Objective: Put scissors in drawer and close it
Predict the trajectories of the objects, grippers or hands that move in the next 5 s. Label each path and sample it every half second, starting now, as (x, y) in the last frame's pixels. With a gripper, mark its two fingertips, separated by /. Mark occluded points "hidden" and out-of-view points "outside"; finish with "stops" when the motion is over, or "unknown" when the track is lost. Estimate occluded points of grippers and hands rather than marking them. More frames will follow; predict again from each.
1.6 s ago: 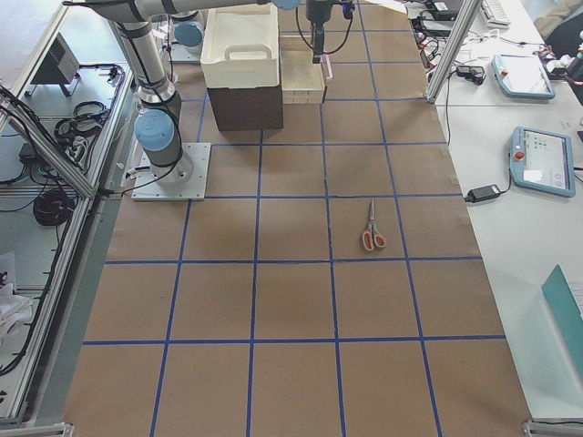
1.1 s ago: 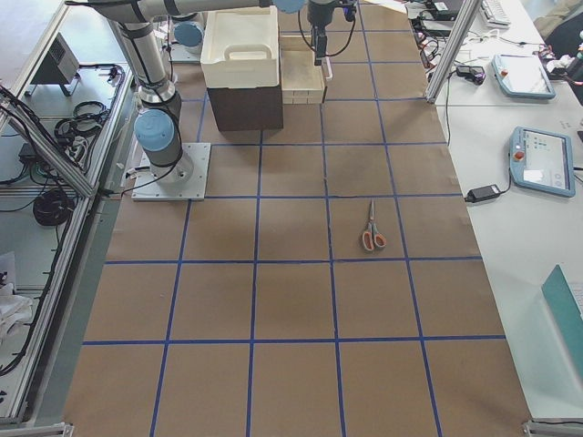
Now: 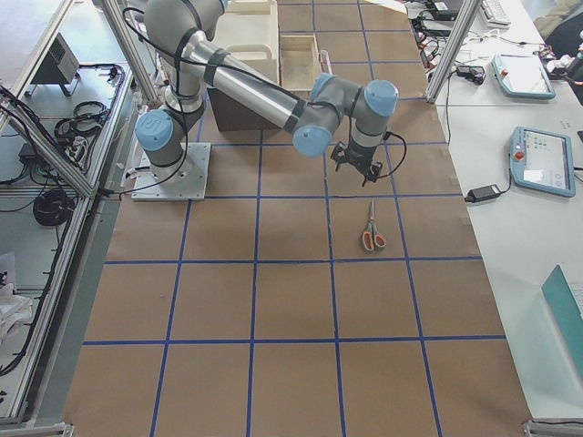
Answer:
orange-handled scissors: (373, 229) (373, 229) (373, 229) (373, 229) (373, 229) (373, 229) (374, 230) (374, 230) (374, 230) (375, 210) (368, 160)
left gripper: (363, 186)/(337, 170) (369, 200)/(343, 191) (375, 214)/(350, 211) (380, 225)/(354, 226) (380, 225)/(355, 226) (380, 226)/(355, 226) (379, 226)/(357, 227) (378, 228)/(362, 229) (376, 230)/(368, 230) (378, 209)/(371, 209) (372, 159)/(363, 159)

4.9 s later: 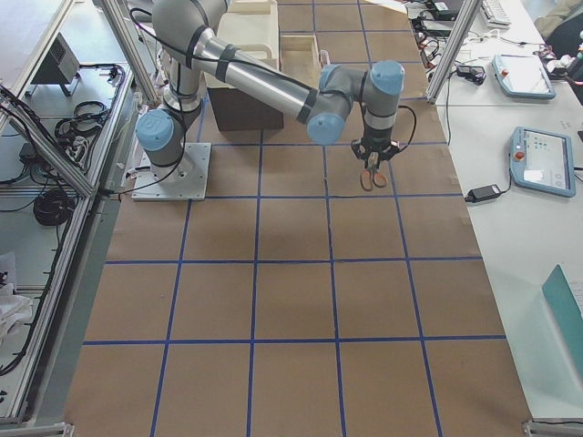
orange-handled scissors: (373, 168) (347, 124) (322, 80) (303, 49) (303, 57) (303, 63) (303, 67) stops
left gripper: (376, 168)/(368, 168) (351, 122)/(343, 122) (325, 77)/(318, 77) (307, 46)/(300, 46) (307, 54)/(300, 54) (307, 60)/(300, 60) (307, 64)/(300, 64) (307, 67)/(300, 67) stops

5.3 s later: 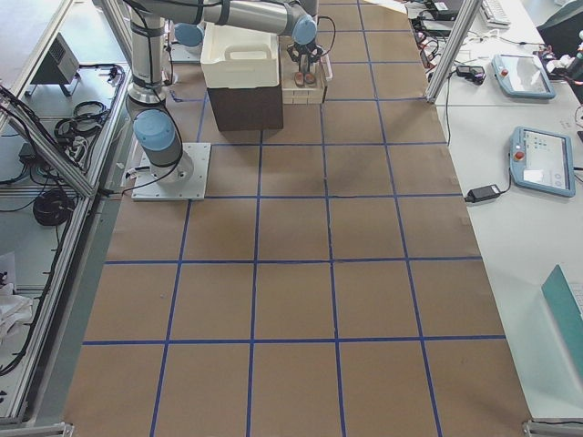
left gripper: (308, 69)/(301, 69) (308, 68)/(298, 68) (309, 67)/(296, 67) (311, 65)/(292, 65) (316, 50)/(294, 48) (320, 37)/(295, 33) (321, 35)/(298, 26) (317, 46)/(305, 37) (313, 57)/(312, 47) (313, 60)/(312, 51) (312, 63)/(312, 54)

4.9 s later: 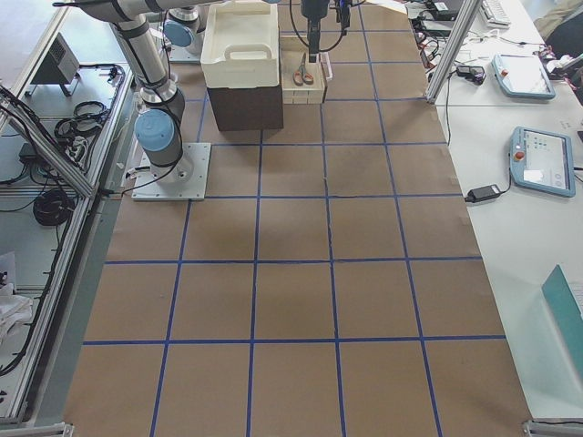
orange-handled scissors: (303, 71) (303, 71) (303, 71) (301, 71) (298, 71) (294, 71) (290, 71) hidden hidden hidden hidden
wooden drawer with white handle: (302, 69) (302, 69) (302, 69) (300, 69) (297, 69) (292, 69) (288, 69) (282, 69) (276, 69) (271, 69) (268, 69)
right gripper: (344, 36)/(339, 24) (343, 57)/(337, 44) (340, 71)/(333, 58) (333, 72)/(326, 59) (327, 71)/(321, 59) (322, 70)/(317, 58) (319, 69)/(313, 58) (313, 69)/(307, 58) (306, 69)/(301, 58) (301, 69)/(296, 57) (298, 70)/(294, 57)

